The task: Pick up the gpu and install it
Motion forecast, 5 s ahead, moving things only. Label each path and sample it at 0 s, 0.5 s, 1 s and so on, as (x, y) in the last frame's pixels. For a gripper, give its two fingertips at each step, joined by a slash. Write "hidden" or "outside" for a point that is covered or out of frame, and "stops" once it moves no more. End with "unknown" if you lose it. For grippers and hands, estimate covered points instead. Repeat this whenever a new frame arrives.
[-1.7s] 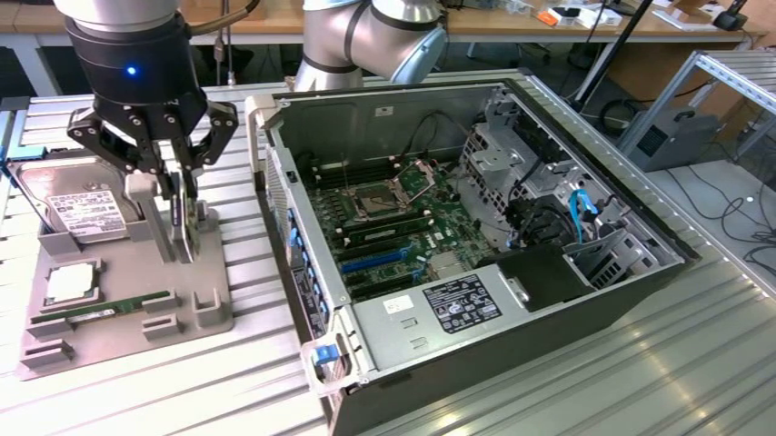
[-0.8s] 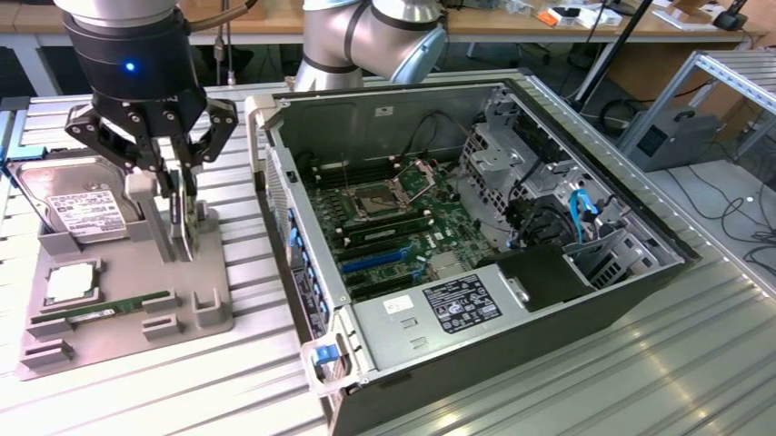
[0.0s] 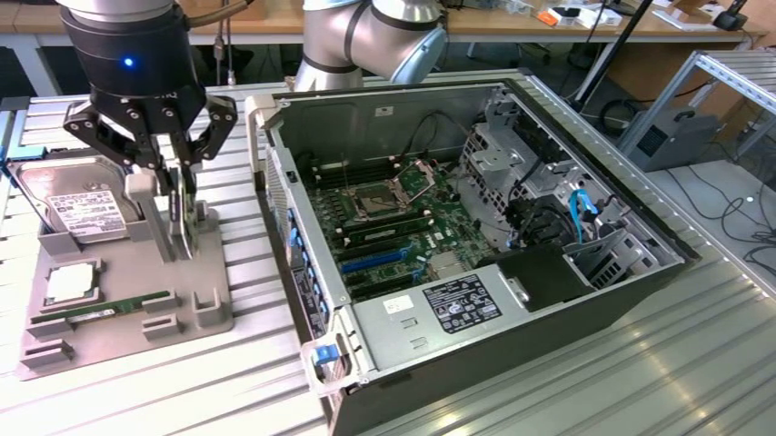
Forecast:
gripper: (191, 187)/(172, 189) (190, 186)/(171, 188) (190, 184)/(171, 186) (189, 183)/(170, 185) (189, 181)/(170, 183) (189, 179)/(169, 181) (188, 178)/(169, 180) (188, 176)/(168, 178) stops

